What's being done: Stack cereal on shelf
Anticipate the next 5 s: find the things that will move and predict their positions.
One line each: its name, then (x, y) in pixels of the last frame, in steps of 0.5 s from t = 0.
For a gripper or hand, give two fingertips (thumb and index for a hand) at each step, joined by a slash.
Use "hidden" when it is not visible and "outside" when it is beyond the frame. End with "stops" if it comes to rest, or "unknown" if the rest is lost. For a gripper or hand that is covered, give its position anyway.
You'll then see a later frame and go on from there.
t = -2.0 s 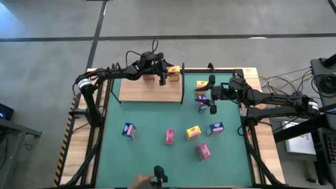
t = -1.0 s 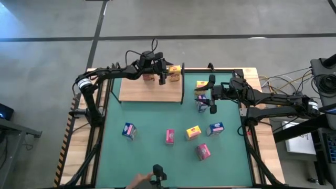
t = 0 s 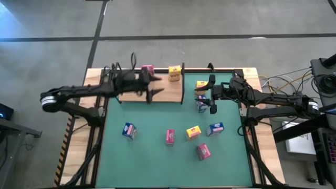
robot's left gripper: (162, 80)/(164, 89) (155, 97)/(156, 106) (156, 99)/(157, 107) (155, 102)/(157, 110) (145, 108)/(150, 114) (128, 120)/(136, 123) (124, 128)/(132, 131) (122, 127)/(131, 130) (123, 128)/(132, 131) (127, 131)/(135, 134) (127, 133)/(133, 136)

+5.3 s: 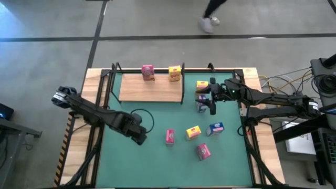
robot's left gripper: (134, 132)/(137, 135) (140, 110)/(143, 114) (129, 86)/(132, 91) (131, 77)/(131, 82) (130, 73)/(129, 77) (126, 71)/(126, 76) (129, 73)/(129, 78) (127, 74)/(128, 79) (126, 70)/(126, 77) (127, 66)/(128, 73) (131, 65)/(134, 72)
robot's right gripper: (195, 100)/(195, 93) (196, 108)/(195, 101) stops

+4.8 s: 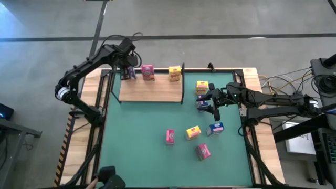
hand on the left: (100, 187)/(98, 178) outside outside outside (110, 182)/(113, 172) (111, 184)/(115, 173) outside outside outside outside outside
robot's left gripper: (128, 63)/(129, 71) (141, 71)/(143, 78) (143, 72)/(144, 78) (147, 61)/(148, 67) (142, 58)/(143, 58) (143, 64)/(143, 64) (141, 68)/(141, 68) (141, 71)/(141, 71) (144, 68)/(144, 69) (146, 77)/(146, 78) (154, 91)/(154, 91)

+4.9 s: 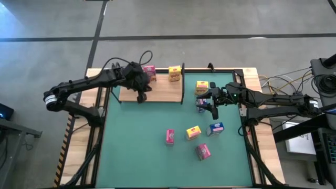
robot's left gripper: (151, 90)/(151, 90) (154, 86)/(154, 87) (145, 75)/(146, 76) (151, 81)/(151, 81) (154, 74)/(155, 74) (156, 72)/(156, 72) (152, 78)/(152, 78) (153, 75)/(153, 75) (153, 67)/(153, 67) (148, 60)/(149, 68) (149, 63)/(150, 72)

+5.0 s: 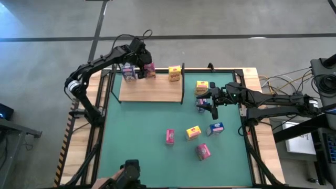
robot's left gripper: (149, 63)/(150, 72) (149, 65)/(150, 72) (150, 66)/(150, 73) (150, 66)/(150, 73) (150, 67)/(150, 72) (150, 70)/(150, 74) (151, 70)/(151, 75) (151, 68)/(151, 75) (148, 63)/(149, 71) (152, 75)/(153, 83) (144, 76)/(147, 85)
robot's right gripper: (196, 105)/(196, 98) (196, 105)/(196, 99) (196, 105)/(196, 98) (196, 105)/(196, 98) (196, 105)/(196, 98) (196, 105)/(196, 98) (196, 105)/(196, 98) (196, 105)/(196, 98) (196, 105)/(196, 98) (191, 99)/(192, 95) (181, 87)/(181, 87)

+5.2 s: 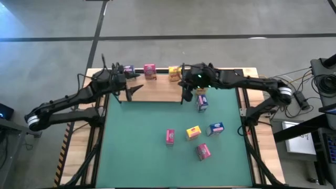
hand on the right: outside outside (201, 188)/(197, 180) (205, 182)/(198, 170) (203, 181)/(196, 169) (202, 182)/(196, 173) (201, 183)/(196, 174) (201, 183)/(195, 173) (192, 182)/(185, 170) (178, 179)/(171, 166) (176, 177)/(168, 164)
robot's right gripper: (177, 83)/(177, 83) (172, 72)/(172, 72) (172, 73)/(173, 66) (173, 73)/(174, 64) (173, 75)/(174, 66) (172, 74)/(173, 67) (171, 73)/(173, 67) (171, 72)/(173, 65) (160, 68)/(162, 59) (152, 71)/(153, 60) (150, 75)/(152, 65)

